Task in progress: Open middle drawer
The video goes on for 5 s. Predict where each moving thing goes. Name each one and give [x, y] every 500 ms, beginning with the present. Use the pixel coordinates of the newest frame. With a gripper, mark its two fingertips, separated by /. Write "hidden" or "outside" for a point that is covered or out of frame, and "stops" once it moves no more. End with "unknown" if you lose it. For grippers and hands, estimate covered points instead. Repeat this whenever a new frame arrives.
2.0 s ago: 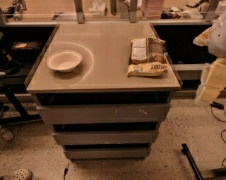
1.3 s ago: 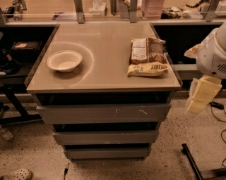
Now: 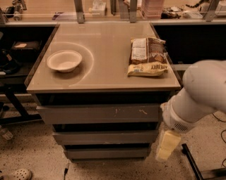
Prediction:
robot gripper: [160, 160]/[161, 106] [154, 167]/[157, 116] [148, 175]/[152, 126] [140, 178]/[146, 133] [130, 172]/[137, 134] [130, 173]/[138, 134] [129, 171]/[137, 133] [128, 167]/[136, 131] [127, 162]/[135, 128] [127, 161]/[135, 127] [126, 160]/[134, 128]

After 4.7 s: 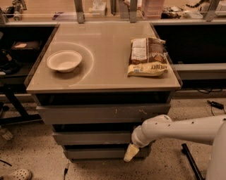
gray drawer: [105, 137] [105, 137] [105, 138] [105, 139] [105, 142] [105, 144] [105, 144] [105, 145] [105, 145] [105, 146] [105, 148]
robot gripper: [126, 160]/[135, 127] [126, 161]/[134, 128] [126, 162]/[135, 129] [128, 165]/[137, 132] [133, 173]/[143, 139] [136, 179]/[146, 145] [135, 177]/[145, 144] [132, 178]/[142, 145] [129, 179]/[139, 146] [128, 179]/[138, 148] [132, 179]/[140, 153]

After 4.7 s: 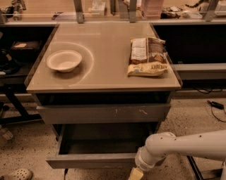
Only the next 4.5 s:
gray drawer: [105, 147] [105, 149] [105, 151] [105, 153] [105, 155] [105, 157] [105, 160] stops
robot gripper: [130, 179]/[138, 149] [133, 179]/[141, 154] [135, 179]/[143, 159] [138, 179]/[146, 163] [141, 179]/[149, 168] [144, 179]/[152, 171] [149, 179]/[157, 177] [153, 179]/[160, 179] [158, 179]/[164, 177] [163, 179]/[168, 175]

